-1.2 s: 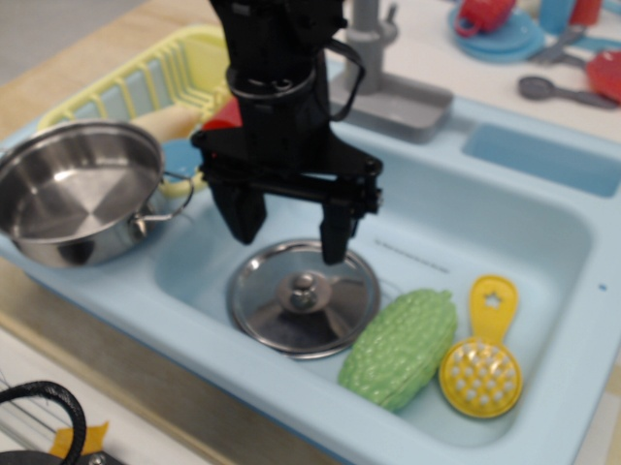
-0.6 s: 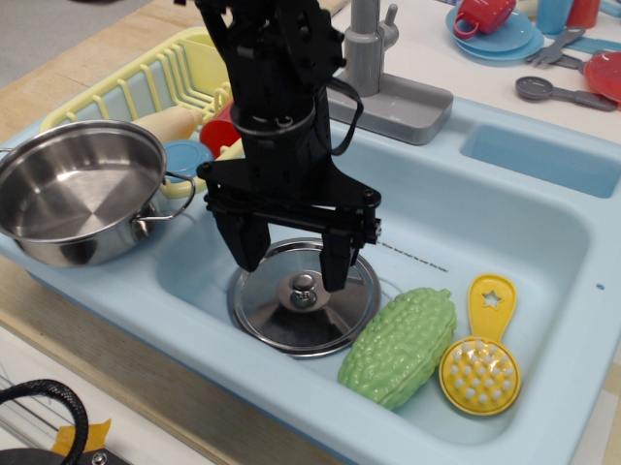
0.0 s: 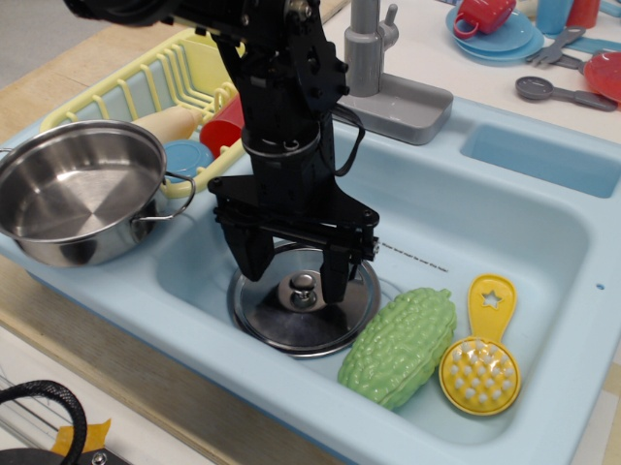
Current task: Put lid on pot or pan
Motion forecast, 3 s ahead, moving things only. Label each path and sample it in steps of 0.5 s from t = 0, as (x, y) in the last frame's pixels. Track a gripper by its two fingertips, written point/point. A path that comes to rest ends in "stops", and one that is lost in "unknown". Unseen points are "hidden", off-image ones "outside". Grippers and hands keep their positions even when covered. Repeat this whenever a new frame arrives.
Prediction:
round steel lid: (305, 297) (306, 295) (307, 293) (305, 248) (289, 170) (231, 101) (142, 98)
black robot gripper: (254, 279)/(333, 302) (269, 296)/(322, 311) (284, 304)/(311, 311) (286, 262)/(310, 267) (273, 185)/(298, 189) (213, 117)/(242, 119) (123, 111)/(154, 113)

